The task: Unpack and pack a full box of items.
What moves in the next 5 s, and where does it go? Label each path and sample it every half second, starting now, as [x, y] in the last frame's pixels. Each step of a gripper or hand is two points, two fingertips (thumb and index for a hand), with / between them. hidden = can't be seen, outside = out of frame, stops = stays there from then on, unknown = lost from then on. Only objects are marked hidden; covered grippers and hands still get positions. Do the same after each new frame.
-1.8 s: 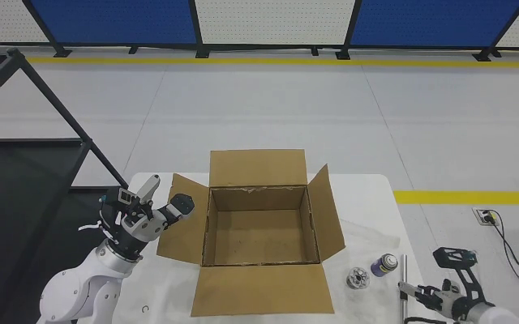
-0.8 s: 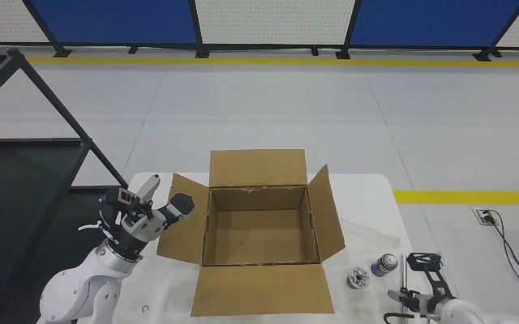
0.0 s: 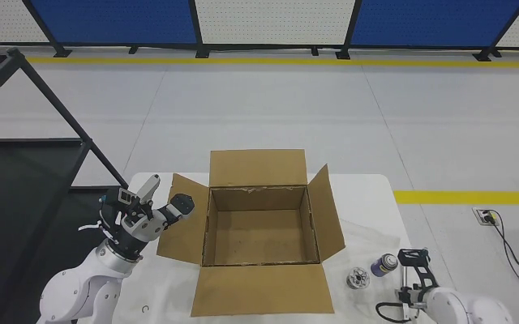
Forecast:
metal rod with black band: [404, 292] [403, 292] [407, 290] [411, 284] [413, 276] [414, 268] [370, 239] [326, 210] [280, 194] hidden hidden
robot's left gripper: [191, 200]/[154, 176] [191, 200]/[154, 176] [191, 200]/[154, 176] [191, 200]/[154, 176] [191, 200]/[154, 176] [191, 199]/[153, 176] [177, 199]/[135, 176] [174, 204]/[128, 181] [172, 200]/[129, 175] [147, 198]/[97, 172] [145, 198]/[94, 172]
robot's right gripper: [394, 293]/[418, 294] [395, 292]/[411, 293] [402, 293]/[406, 293] [422, 275]/[426, 275] [415, 270]/[418, 269] [409, 266]/[413, 265] [362, 201]/[366, 198] [306, 195]/[310, 191] [282, 201]/[285, 198] [253, 208]/[255, 205] [254, 212]/[256, 210]

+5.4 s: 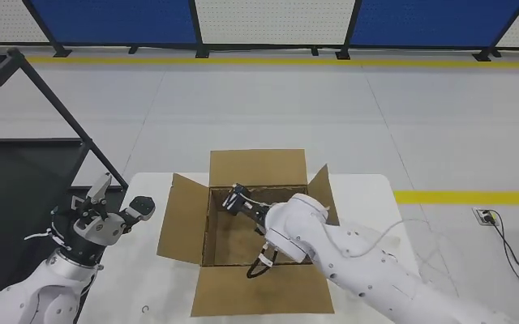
robot's right gripper: [260, 217]/[261, 215] [263, 230]/[264, 227] [270, 234]/[272, 232] [265, 246]/[281, 225] [256, 241]/[281, 210] [253, 237]/[284, 205] [255, 240]/[291, 202] [255, 238]/[292, 201] [255, 238]/[292, 201] [254, 238]/[292, 201] [274, 230]/[315, 187]

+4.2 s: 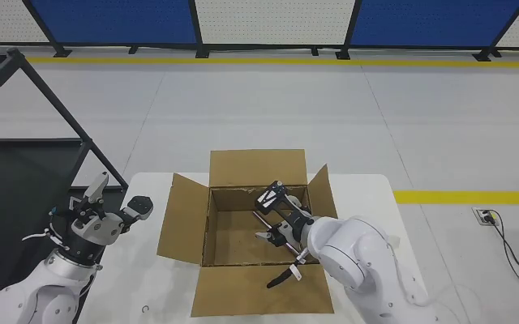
silver cylindrical metal part: hidden [358, 279] [358, 279] [358, 279] [358, 279] [358, 279] [358, 279] [358, 279] [358, 279] [374, 258] [354, 223]
robot's left gripper: [150, 201]/[101, 173] [153, 204]/[103, 177] [157, 206]/[108, 179] [162, 204]/[115, 176] stops
robot's right gripper: [255, 238]/[292, 201] [254, 230]/[294, 192] [303, 234]/[346, 191] [359, 258]/[404, 222] [365, 292]/[401, 253] [349, 303]/[380, 259] [342, 301]/[370, 262] [341, 293]/[367, 262] [348, 281]/[360, 267] [364, 266]/[380, 246] [340, 230]/[359, 209]

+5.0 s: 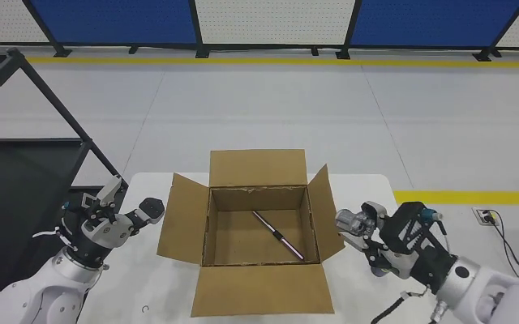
silver cylindrical metal part: [354, 223] [333, 225] [299, 225] [262, 224] [232, 224] hidden hidden hidden hidden hidden hidden
robot's left gripper: [162, 204]/[115, 176] [162, 204]/[116, 177] [148, 209]/[96, 185] [138, 212]/[76, 190] stops
robot's right gripper: [340, 230]/[359, 209] [332, 234]/[350, 211] [250, 226]/[263, 201] [224, 229]/[236, 209] [223, 233]/[235, 214] [224, 236]/[236, 221] [225, 232]/[238, 219] [233, 231]/[246, 219] [226, 239]/[256, 213] [223, 228]/[255, 201] [223, 226]/[254, 198]

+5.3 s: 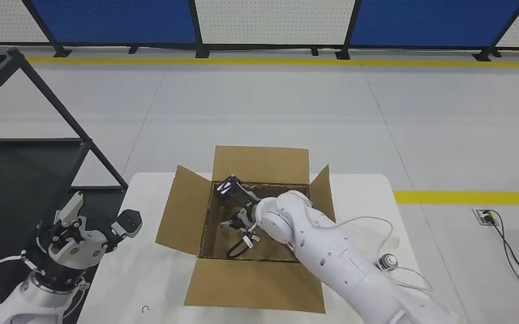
purple can with silver top: [384, 265] [384, 265] [384, 265] [384, 265] [384, 265] [384, 265] [384, 265] [385, 265] [397, 248] [397, 221] [318, 208]
hand on the left: outside outside outside outside outside outside [166, 22]/[166, 29] [276, 32]/[276, 40] [394, 82]/[392, 91] [495, 141]/[490, 151] outside
robot's left gripper: [141, 215]/[76, 193] [141, 215]/[76, 193] [141, 215]/[76, 193] [146, 217]/[84, 195] [159, 220]/[104, 197] stops
robot's right gripper: [220, 228]/[251, 197] [219, 236]/[257, 197] [221, 238]/[261, 197] [227, 240]/[272, 187] [320, 234]/[378, 197] [376, 269]/[428, 252] [367, 276]/[409, 269] [363, 267]/[400, 263] [385, 251]/[396, 250] [394, 217]/[410, 210] [299, 215]/[313, 200]

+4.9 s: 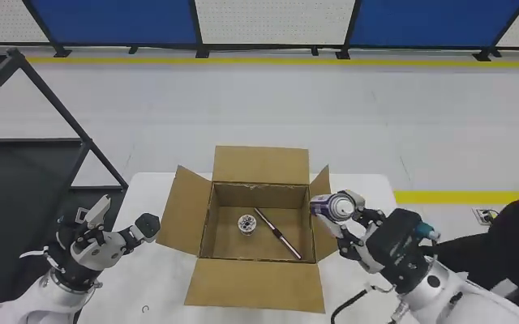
purple can with silver top: [332, 207] [264, 213] [257, 217] [256, 217] [261, 215] [263, 218] [263, 223] [263, 228] [264, 229] hidden hidden
robot's right gripper: [318, 211]/[332, 197] [252, 220]/[263, 208] [243, 223]/[254, 213] [242, 222]/[251, 213] [254, 220]/[262, 213] [255, 222]/[263, 214] [255, 233]/[262, 225] [247, 243]/[267, 219] [242, 241]/[269, 206] [241, 236]/[275, 195] [238, 236]/[273, 193]

